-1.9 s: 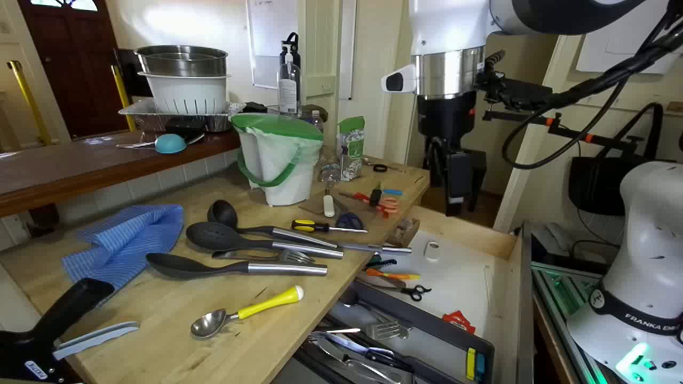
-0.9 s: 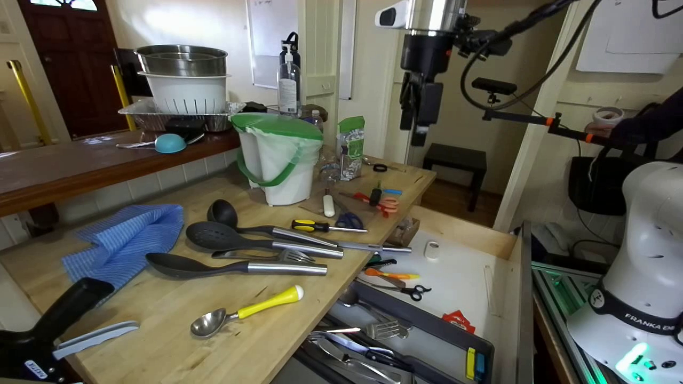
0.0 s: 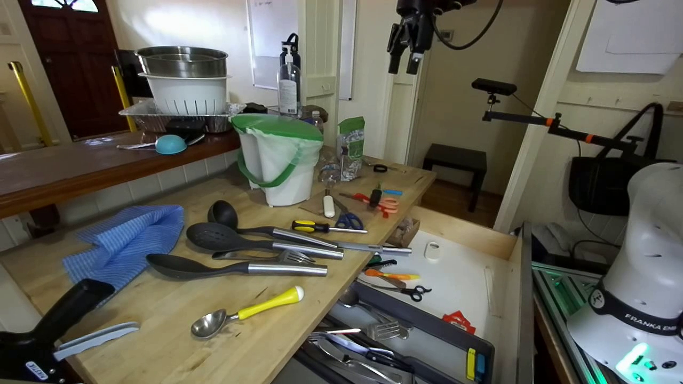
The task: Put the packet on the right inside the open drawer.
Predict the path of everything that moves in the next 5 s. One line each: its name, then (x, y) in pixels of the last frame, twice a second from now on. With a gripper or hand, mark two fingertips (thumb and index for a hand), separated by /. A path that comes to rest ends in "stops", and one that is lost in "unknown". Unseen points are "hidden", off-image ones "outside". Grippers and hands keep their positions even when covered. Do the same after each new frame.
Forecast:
human hand: outside (673, 148)/(668, 157) (640, 155)/(631, 164) (613, 160)/(602, 171) outside (622, 173)/(616, 182) outside outside outside outside outside
gripper: (394, 73)/(412, 74) (393, 71)/(411, 72) (388, 71)/(413, 68) (362, 63)/(379, 69) (359, 64)/(375, 70) (365, 87)/(382, 93) (352, 104)/(366, 112) (351, 109)/(365, 117) (354, 134)/(369, 139) (359, 150)/(369, 153) (356, 144)/(360, 146)

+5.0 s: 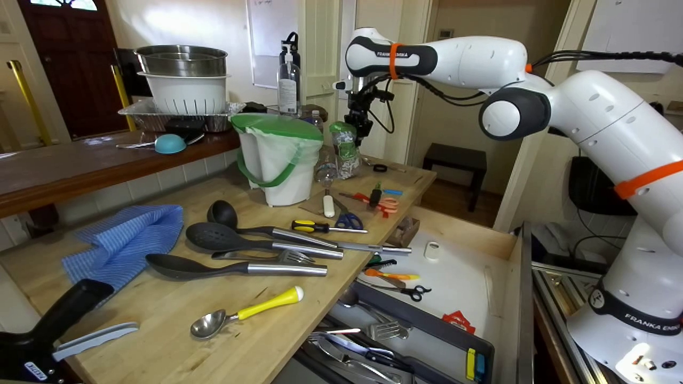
green and silver packet: (345, 149) (347, 149) (347, 149) (346, 151) (344, 146) (343, 113) (357, 79) (379, 76) (434, 108) (451, 138) (453, 166)
gripper: (356, 144)/(360, 146) (349, 122)/(360, 128) (350, 132)/(364, 139) (349, 147)/(359, 152) (348, 147)/(354, 150) (346, 112)/(352, 115) (362, 78)/(368, 81) (384, 75)/(391, 77) (436, 105)/(446, 103) (461, 143)/(474, 142) (451, 173)/(463, 174)

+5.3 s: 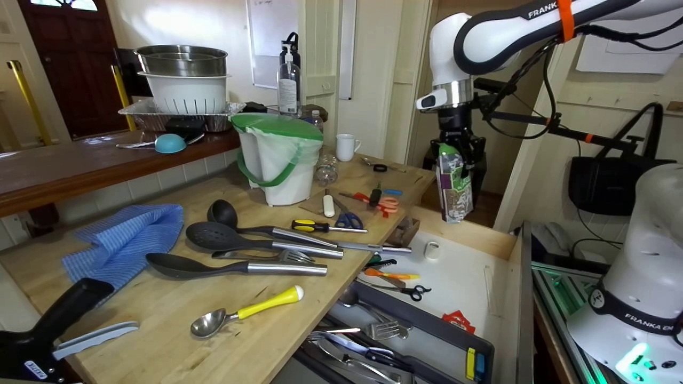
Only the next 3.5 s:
green and silver packet: (455, 185) (458, 218) (462, 249) (467, 269) (461, 267) (455, 265) (442, 271) (440, 272)
gripper: (454, 177)/(466, 178) (462, 207)/(473, 209) (460, 238)/(471, 242) (465, 258)/(476, 262) (459, 254)/(475, 259) (444, 233)/(469, 246) (441, 216)/(467, 231) (452, 208)/(483, 219)

